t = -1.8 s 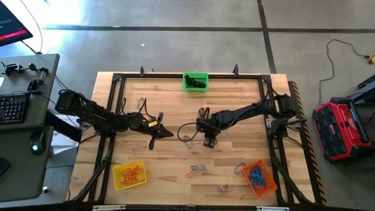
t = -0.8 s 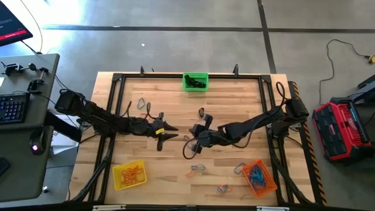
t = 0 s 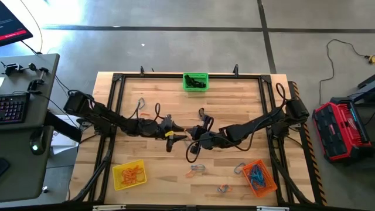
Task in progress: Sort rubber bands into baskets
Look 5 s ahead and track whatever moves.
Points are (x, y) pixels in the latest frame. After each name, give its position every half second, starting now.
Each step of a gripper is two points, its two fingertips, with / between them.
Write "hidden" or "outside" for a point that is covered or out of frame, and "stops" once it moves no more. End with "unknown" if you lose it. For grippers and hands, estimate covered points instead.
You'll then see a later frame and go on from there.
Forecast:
orange rubber band: (186, 130) (186, 131) (186, 129) (186, 129) (186, 130) (180, 136) (160, 149) (133, 173) (129, 175) stops
robot's left gripper: (187, 131)/(187, 137) (187, 133)/(187, 134) (186, 135)/(187, 138) (186, 130)/(187, 136) (188, 128)/(189, 134) (186, 134)/(186, 134) (161, 148)/(161, 148) (133, 172)/(133, 172) (128, 174)/(128, 175) (127, 173)/(126, 178) (131, 172)/(129, 177)
robot's right gripper: (187, 129)/(187, 129) (187, 129)/(187, 129) (187, 128)/(187, 128) (187, 128)/(187, 128) (187, 128)/(187, 128) (187, 130)/(187, 129) (190, 130)/(192, 125) (194, 129)/(196, 126) (195, 130)/(196, 127) (201, 133)/(202, 128) (224, 136)/(226, 130)

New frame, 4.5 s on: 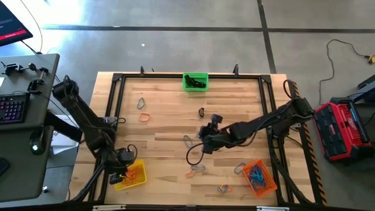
robot's left gripper: (127, 173)/(126, 178) (131, 172)/(129, 177) (141, 171)/(141, 171) (145, 167)/(145, 167) (145, 167)/(145, 167) (146, 165)/(146, 166) (152, 156)/(152, 157) (158, 146)/(158, 147) (160, 141)/(160, 141) (164, 142)/(164, 142) (177, 145)/(177, 145)
robot's right gripper: (201, 133)/(202, 128) (224, 136)/(226, 130) (234, 159)/(234, 152) (234, 170)/(233, 163) (237, 172)/(235, 166) (232, 168)/(232, 167) (228, 164)/(228, 164) (253, 176)/(253, 176) (255, 180)/(255, 180) (255, 177)/(256, 175) (251, 174)/(253, 168)

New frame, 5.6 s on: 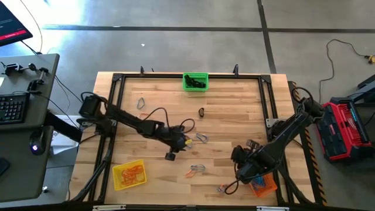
blue-grey rubber band: (187, 141) (188, 143) (192, 143) (197, 144) (197, 146) hidden hidden hidden hidden hidden hidden
robot's left gripper: (187, 146)/(185, 150) (189, 143)/(188, 146) (191, 146)/(191, 146) (195, 146)/(195, 146) (197, 148)/(197, 148) (197, 150)/(197, 150) (199, 148)/(197, 151) (196, 145)/(195, 148) (190, 143)/(189, 146) (188, 142)/(187, 144) (187, 140)/(185, 143)
robot's right gripper: (240, 164)/(242, 158) (229, 160)/(231, 154) (212, 154)/(213, 148) (201, 148)/(202, 142) (198, 149)/(198, 144) (199, 149)/(199, 149) (221, 153)/(221, 153) (248, 170)/(248, 170) (257, 175)/(257, 175) (261, 181)/(261, 181) (259, 185)/(264, 180)

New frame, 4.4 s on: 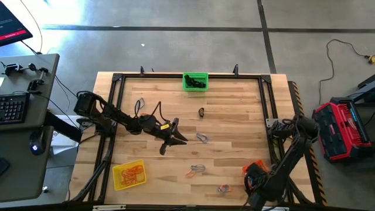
robot's left gripper: (188, 142)/(187, 144) (187, 141)/(186, 143) (179, 133)/(179, 136) (170, 129)/(170, 131) (170, 128)/(170, 130) (171, 126)/(170, 129) (171, 126)/(170, 129) (171, 126)/(170, 128) (171, 125)/(170, 128) (170, 122)/(170, 123) (167, 123)/(167, 124)
robot's right gripper: (262, 179)/(262, 179) (260, 184)/(263, 181) (250, 170)/(253, 166) (214, 144)/(214, 143) (199, 121)/(199, 121) (199, 115)/(203, 111) (202, 114)/(203, 112) (197, 95)/(197, 95) (202, 80)/(202, 80) (202, 82)/(202, 82) (200, 80)/(204, 76)

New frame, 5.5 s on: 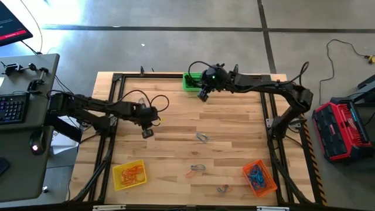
robot's left gripper: (151, 123)/(152, 124) (148, 116)/(149, 120) (147, 118)/(148, 121) (147, 119)/(147, 119) (150, 135)/(150, 135) (134, 169)/(134, 169) (133, 177)/(133, 177) (133, 174)/(132, 177) (148, 176)/(147, 181) (154, 177)/(154, 178) (157, 174)/(157, 174)
robot's right gripper: (199, 84)/(199, 84) (195, 93)/(196, 91) (194, 95)/(195, 93) (196, 96)/(197, 94) (209, 108)/(210, 106) (210, 116)/(211, 113) (211, 118)/(212, 116) (207, 128)/(207, 126) (204, 140)/(206, 132) (204, 143)/(206, 134) (207, 142)/(208, 140)

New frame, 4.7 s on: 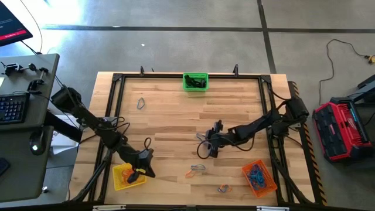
blue-grey rubber band: (202, 138) (208, 138) hidden hidden hidden hidden hidden (254, 174) stops
robot's left gripper: (154, 177)/(154, 178) (159, 170)/(159, 170) (165, 160)/(165, 160) (168, 150)/(168, 150) (168, 140)/(168, 140) (163, 130)/(163, 130) (153, 112)/(153, 112) (143, 106)/(143, 107) (140, 106)/(142, 108) (144, 108)/(144, 108) (165, 117)/(165, 117)
robot's right gripper: (204, 144)/(206, 136) (211, 140)/(211, 139) (225, 150)/(225, 150) (251, 175)/(251, 175) (256, 175)/(256, 175) (253, 182)/(257, 176) (246, 166)/(248, 163) (220, 149)/(220, 149) (213, 144)/(213, 144) (214, 146)/(214, 146) (200, 145)/(200, 145)

